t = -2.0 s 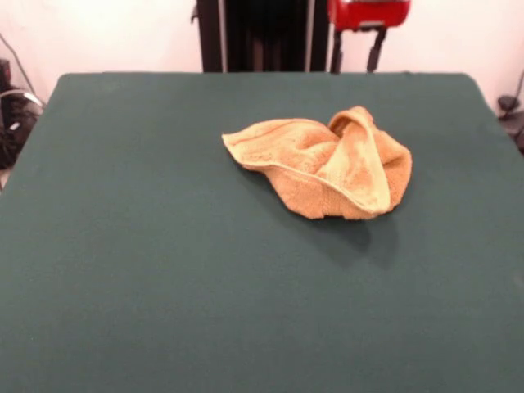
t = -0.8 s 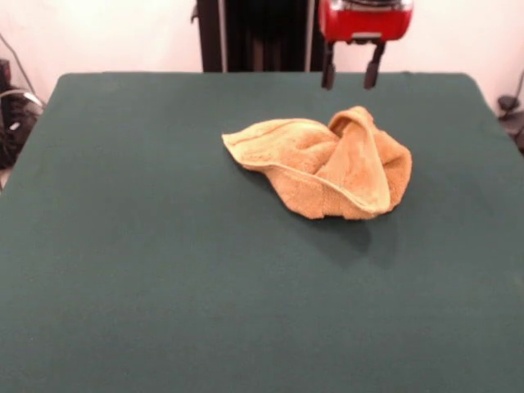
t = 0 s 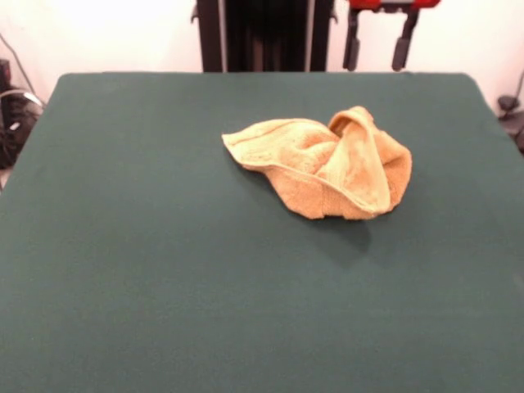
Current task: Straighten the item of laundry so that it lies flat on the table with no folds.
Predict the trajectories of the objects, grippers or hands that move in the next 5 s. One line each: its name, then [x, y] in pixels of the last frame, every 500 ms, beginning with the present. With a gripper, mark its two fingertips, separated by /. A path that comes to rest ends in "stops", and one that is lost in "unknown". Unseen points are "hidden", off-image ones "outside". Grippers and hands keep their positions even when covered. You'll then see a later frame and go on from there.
gripper: [392, 73]/[357, 73] [390, 76]/[354, 76] [388, 96]/[353, 96] [385, 111]/[350, 109] [375, 119]/[342, 118] [357, 133]/[327, 132] [344, 138]/[316, 136] [379, 112]/[350, 110] [402, 68]/[371, 67] [394, 78]/[363, 76] [390, 94]/[358, 90]

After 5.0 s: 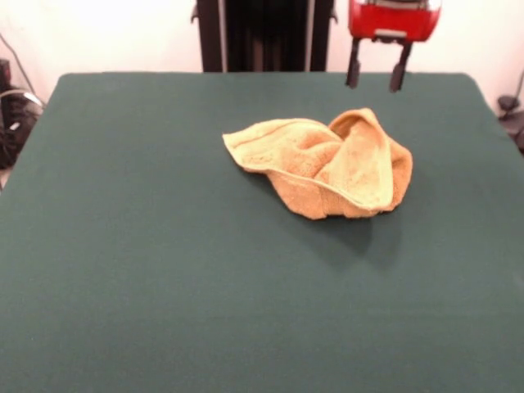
orange towel: [329, 165] [329, 165] [329, 163] [328, 161] [330, 159] [338, 154] [338, 157] [321, 163] [311, 161] [260, 136] [219, 121]
gripper: [390, 94]/[358, 90] [383, 125]/[353, 120] [380, 134]/[354, 129] [372, 137]/[361, 135] [374, 127]/[374, 127] [402, 88]/[402, 88] [384, 95]/[384, 95] [335, 97]/[334, 97] [301, 97]/[301, 96] [274, 67]/[273, 67] [231, 56]/[230, 56]

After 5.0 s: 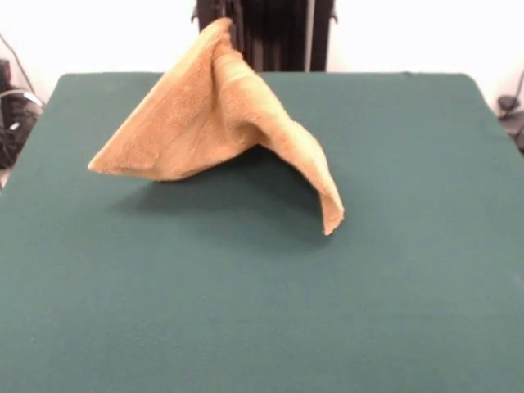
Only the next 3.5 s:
orange towel: [219, 121] [233, 150] [245, 142] [242, 132] [247, 184] [250, 205] stops
gripper: [230, 57]/[230, 57] [250, 87]/[250, 87] [277, 78]/[277, 78] [274, 67]/[253, 66] [256, 69]/[220, 66] [171, 30]/[127, 24] outside [255, 22]/[215, 20]

